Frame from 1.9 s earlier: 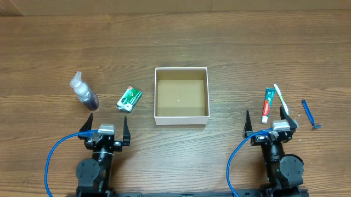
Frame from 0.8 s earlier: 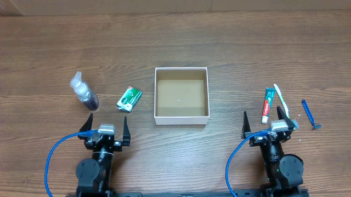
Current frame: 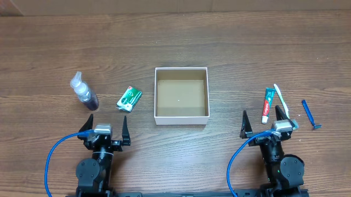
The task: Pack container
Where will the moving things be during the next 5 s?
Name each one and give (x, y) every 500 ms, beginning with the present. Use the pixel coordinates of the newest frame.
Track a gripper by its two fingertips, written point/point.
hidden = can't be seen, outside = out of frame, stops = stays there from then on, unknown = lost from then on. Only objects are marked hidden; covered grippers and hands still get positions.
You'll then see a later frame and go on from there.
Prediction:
clear pump bottle with dark liquid: (85, 92) hidden hidden (85, 92) (85, 92) (87, 92) (92, 88) (127, 74) (171, 73) (163, 77) (163, 79)
robot's left gripper: (94, 116)/(124, 117) (81, 114)/(115, 112) (53, 93)/(86, 81) (65, 88)/(92, 79) (76, 92)/(100, 86) (78, 92)/(94, 88) (81, 91)/(92, 89) (115, 52)/(128, 53) (165, 65)/(176, 66) (157, 71)/(168, 73) (151, 69)/(171, 71)
robot's right gripper: (245, 112)/(275, 108) (249, 104)/(280, 103) (242, 100)/(273, 100) stops

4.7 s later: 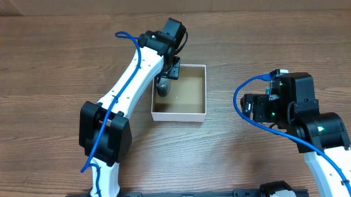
green soap packet: hidden hidden hidden (135, 98) (156, 90) (178, 82) (190, 77) (187, 79) (184, 85) stops
robot's left gripper: (155, 72)/(171, 73) (115, 66)/(144, 66) (114, 93)/(137, 98) (128, 102)/(138, 105) (122, 64)/(135, 66) (190, 78)/(202, 81) (182, 70)/(193, 73) (182, 75)/(194, 78) (180, 58)/(201, 63) (74, 69)/(106, 58) (85, 84)/(114, 74)
robot's right gripper: (243, 102)/(273, 102) (243, 102)/(273, 102) (242, 102)/(272, 102) (242, 102)/(272, 102) (242, 102)/(272, 102) (242, 102)/(272, 102) (268, 98)/(299, 109) (271, 97)/(301, 111) (271, 98)/(301, 111) (258, 94)/(286, 104) (255, 101)/(281, 108)

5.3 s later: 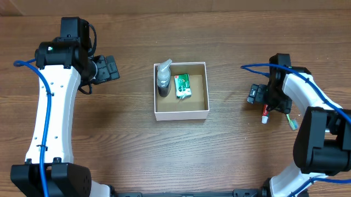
Colgate toothpaste tube: (268, 105) (268, 105) (262, 104) (235, 99) (207, 95) (196, 93) stops
green and white toothbrush: (286, 107) (286, 107) (286, 107) (286, 107) (286, 107) (286, 107) (286, 107) (285, 107) (280, 107) (270, 103) (216, 93)
robot's right gripper: (253, 102)/(277, 109) (248, 104)/(273, 110) (260, 106)/(261, 106) (259, 68)/(260, 68) (203, 82)/(203, 82) (222, 61)/(250, 61) (276, 86)/(301, 93) (268, 103)/(291, 110) (278, 107)/(282, 108) (282, 83)/(283, 83) (201, 77)/(202, 77)

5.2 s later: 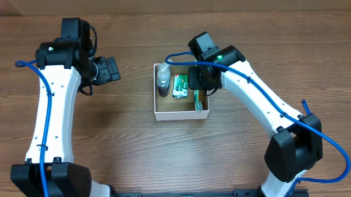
blue razor: (310, 115) hidden (310, 115) (310, 115) (310, 116) (307, 109) (250, 90) (198, 83) (193, 92) (187, 100) (186, 102)
robot's left gripper: (86, 85)/(115, 75) (86, 85)/(115, 76) (87, 86)/(116, 76) (87, 85)/(116, 77) (86, 85)/(116, 77) (86, 86)/(116, 77) (87, 85)/(116, 76) (87, 84)/(116, 76) (90, 69)/(119, 62) (111, 63)/(141, 64) (100, 128)/(131, 129)
robot's right gripper: (198, 84)/(199, 84) (193, 83)/(210, 83) (338, 76)/outside (305, 106)/(330, 113) (299, 112)/(318, 115) (306, 112)/(306, 112) (265, 51)/(265, 51) (186, 87)/(192, 88) (248, 38)/(278, 49) (292, 50)/(325, 65) (269, 116)/(298, 127)

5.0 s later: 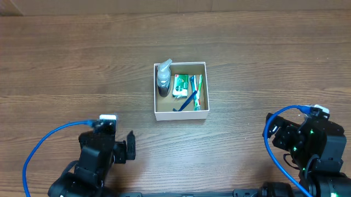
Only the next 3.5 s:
robot's left gripper: (99, 131)/(131, 132) (98, 136)/(130, 137) (98, 137)/(130, 138) (98, 137)/(130, 138) (98, 137)/(130, 138) (91, 126)/(121, 122) (93, 116)/(124, 116) (95, 116)/(125, 116)
robot's right gripper: (269, 116)/(298, 127) (270, 118)/(300, 129) (266, 117)/(294, 123) (254, 110)/(284, 110) stops

